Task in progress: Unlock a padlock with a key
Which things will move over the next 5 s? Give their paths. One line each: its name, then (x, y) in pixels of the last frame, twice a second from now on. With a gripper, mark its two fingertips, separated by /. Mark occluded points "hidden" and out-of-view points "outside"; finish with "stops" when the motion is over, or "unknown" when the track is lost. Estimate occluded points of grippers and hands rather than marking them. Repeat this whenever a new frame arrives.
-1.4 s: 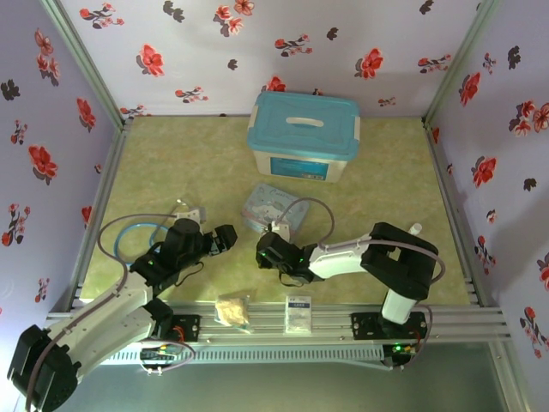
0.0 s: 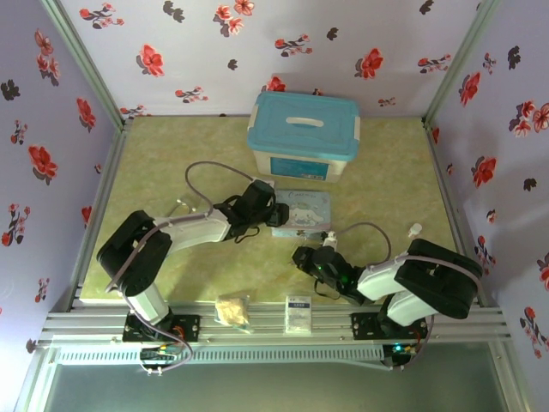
light blue cartoon tin box: (301, 213) (302, 212) (303, 210) (305, 209) (307, 209) (310, 209) (314, 209) (317, 217) (318, 216) (312, 213) (296, 211)
brass padlock: (304, 245) (302, 244) (306, 240) (311, 237) (315, 236) (323, 231) (331, 226) (331, 241) (331, 241) (334, 233) (326, 228)
small metal key: (295, 263) (293, 257) (298, 250) hidden hidden hidden hidden (324, 251) (323, 251) (327, 244) hidden
robot's left gripper: (270, 206)/(285, 208) (272, 207)/(286, 209) (272, 207)/(286, 209) (273, 207)/(287, 209) (275, 208)/(287, 210) (276, 209)/(289, 212) (270, 198)/(283, 201) (263, 205)/(280, 209) (312, 210)/(329, 222) (302, 221)/(317, 234) (283, 219)/(299, 233)
robot's right gripper: (295, 252)/(298, 253) (296, 248)/(297, 249) (302, 239)/(303, 240) (309, 235)/(310, 236) (312, 233)/(313, 235) (316, 231)/(318, 233) (328, 230)/(330, 232) (331, 241)/(332, 243) (328, 240)/(330, 241) (331, 233)/(332, 234) (326, 222)/(328, 224)

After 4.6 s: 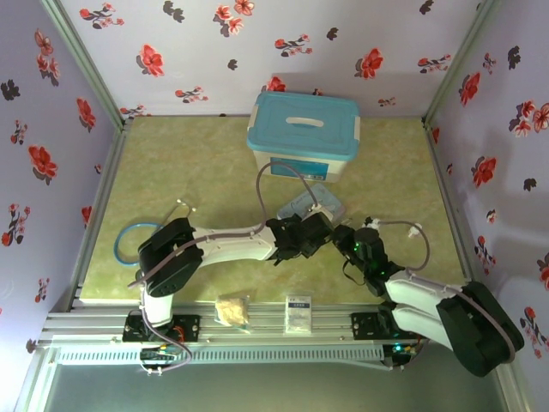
light blue cartoon tin box: (311, 213) (293, 210) (279, 203) stops
brass padlock: (335, 232) (324, 227) (315, 239) (318, 247) (324, 250) (328, 250) stops
small metal key: (328, 243) hidden (309, 251) (312, 257) (318, 261) (325, 262) stops
robot's left gripper: (301, 222)/(316, 234) (279, 216)/(293, 231) (257, 199)/(274, 214) (241, 195)/(264, 206) (238, 205)/(262, 214) (237, 204)/(261, 212) (235, 204)/(260, 211) (227, 205)/(252, 211) (225, 207)/(250, 212) (173, 194)/(205, 191) (135, 203)/(165, 195)
robot's right gripper: (334, 229)/(336, 231) (322, 227)/(324, 229) (310, 243)/(312, 244) (311, 251)/(313, 252) (316, 251)/(323, 254) (324, 252)/(333, 254) (327, 254)/(330, 254) (328, 254)/(335, 252) (323, 252)/(330, 251) (342, 197)/(373, 203) (368, 202)/(398, 205)

